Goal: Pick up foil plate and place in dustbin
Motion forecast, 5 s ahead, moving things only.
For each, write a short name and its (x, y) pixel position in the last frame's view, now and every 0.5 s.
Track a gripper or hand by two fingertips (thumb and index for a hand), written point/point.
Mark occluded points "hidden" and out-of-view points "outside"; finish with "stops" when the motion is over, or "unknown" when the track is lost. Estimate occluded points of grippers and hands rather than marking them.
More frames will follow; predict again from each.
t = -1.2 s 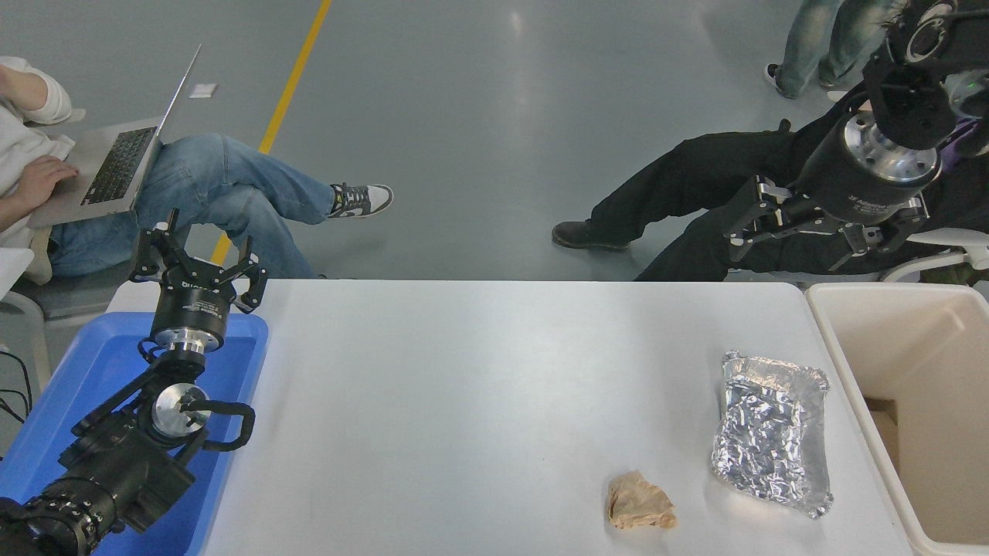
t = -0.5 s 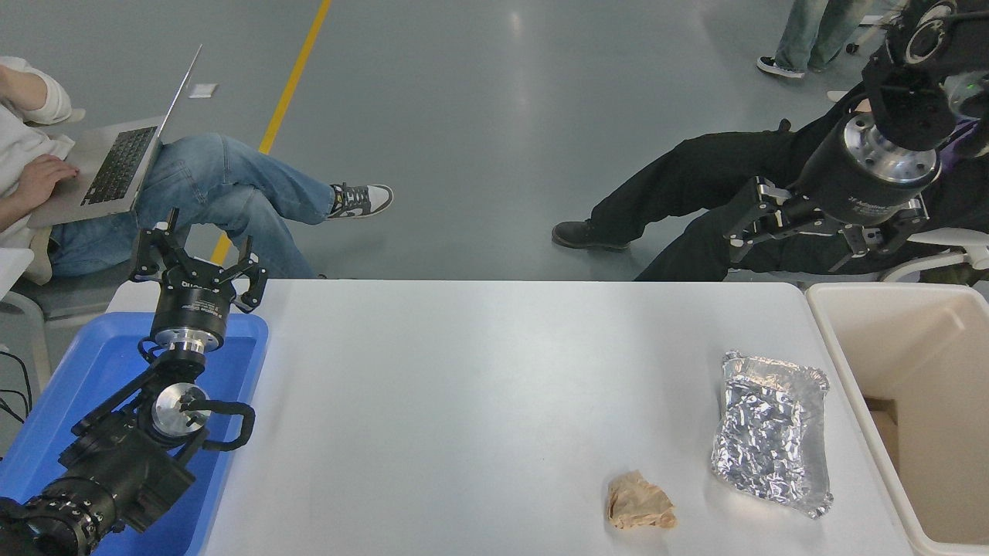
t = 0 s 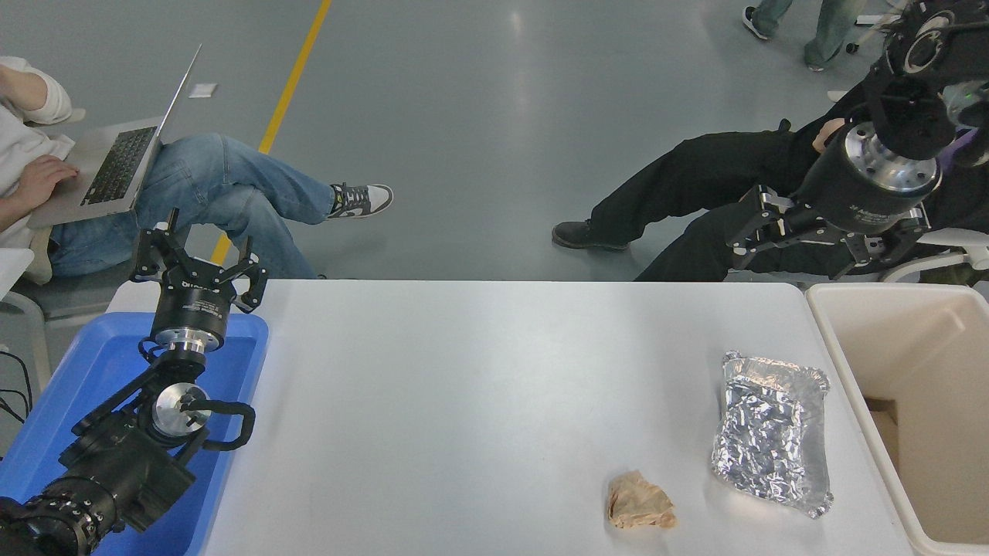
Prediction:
foil plate: (771, 432) (771, 432) (771, 432) (771, 432) (772, 432) (775, 432) (773, 427) (761, 414) (752, 376) (747, 292) (775, 264)
human hand on the right: (841, 122)/(824, 150) (850, 125)/(862, 135) (906, 38)/(893, 21) (977, 19)/(937, 0) (986, 22)/(961, 3) (986, 19)/(963, 1) (986, 17)/(959, 4) (985, 25)/(961, 5) (982, 52)/(970, 16) (967, 72)/(959, 58) (918, 69)/(904, 55)
robot's right gripper: (750, 266)/(837, 275) (757, 319)/(843, 330) (784, 386)/(865, 390) (795, 427)/(868, 445) (790, 434)/(858, 455) (816, 446)/(822, 448) (819, 449)/(819, 449) (812, 433)/(812, 433) (805, 395)/(805, 395) (802, 293)/(802, 293) (826, 265)/(826, 265)

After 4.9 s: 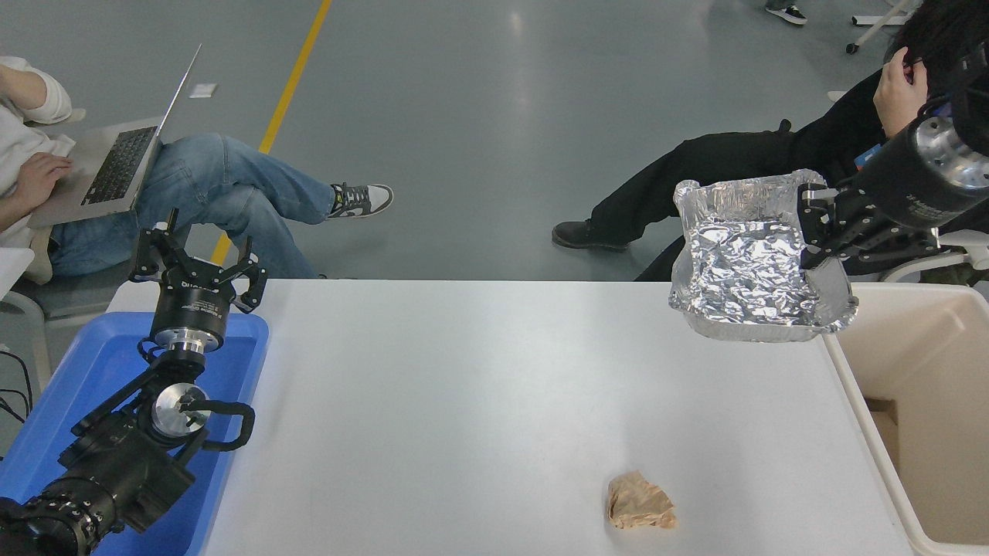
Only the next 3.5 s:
foil plate: (759, 258) (848, 291) (955, 333) (980, 355) (972, 384) (931, 433) (891, 472) (893, 482)
human hand on the right: (919, 65)/(904, 49) (913, 82)/(902, 75) (874, 107)/(863, 105) (747, 183)/(738, 194) stops
robot's right gripper: (816, 264)/(816, 264) (912, 310)/(912, 310) outside outside outside outside outside (967, 315)/outside

